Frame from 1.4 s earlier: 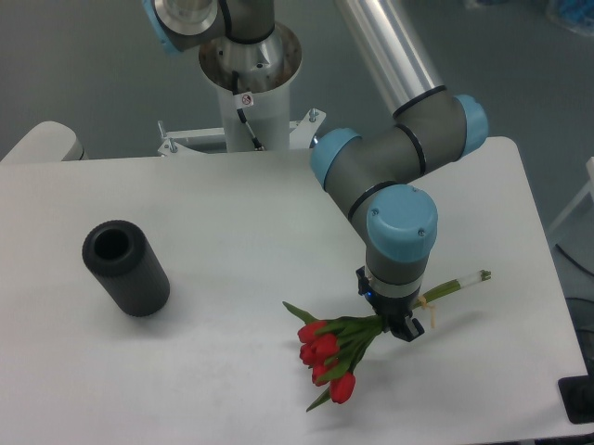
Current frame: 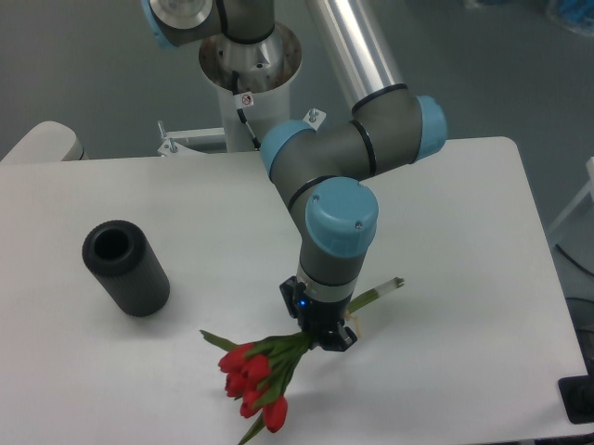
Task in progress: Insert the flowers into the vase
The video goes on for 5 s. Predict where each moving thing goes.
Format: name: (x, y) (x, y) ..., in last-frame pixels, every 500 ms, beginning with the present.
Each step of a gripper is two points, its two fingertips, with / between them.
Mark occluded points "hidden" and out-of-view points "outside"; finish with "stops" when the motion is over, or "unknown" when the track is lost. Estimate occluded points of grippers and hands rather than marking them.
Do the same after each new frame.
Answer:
red tulip bouquet: (283, 360) (216, 351) (149, 342) (84, 315) (55, 239) (41, 204) (36, 196) (35, 199) (38, 209) (44, 222) (48, 227)
gripper: (312, 342)/(308, 338) (263, 350)/(260, 347) (193, 347)/(190, 345) (131, 312)/(129, 308) (79, 257)/(76, 252) (57, 226)/(54, 220) (46, 214)/(43, 208) (46, 222)/(43, 214) (57, 229)/(54, 221) (67, 243)/(63, 232) (74, 252)/(69, 239)

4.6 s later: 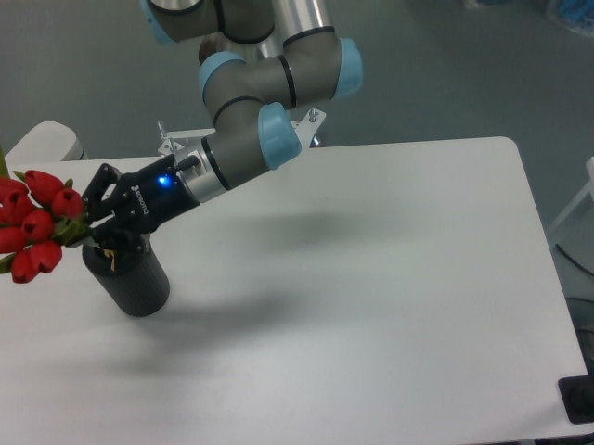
red tulip bouquet: (46, 225) (49, 227) (53, 229) (68, 235) (82, 241) stops
gripper: (69, 245)/(64, 235) (74, 252)/(69, 238) (81, 254)/(74, 232) (103, 257)/(93, 230) (148, 270)/(122, 219) (191, 275)/(160, 226) (269, 289)/(228, 244) (340, 313)/(294, 274) (422, 318)/(373, 285) (446, 315)/(401, 277) (448, 319)/(412, 276)

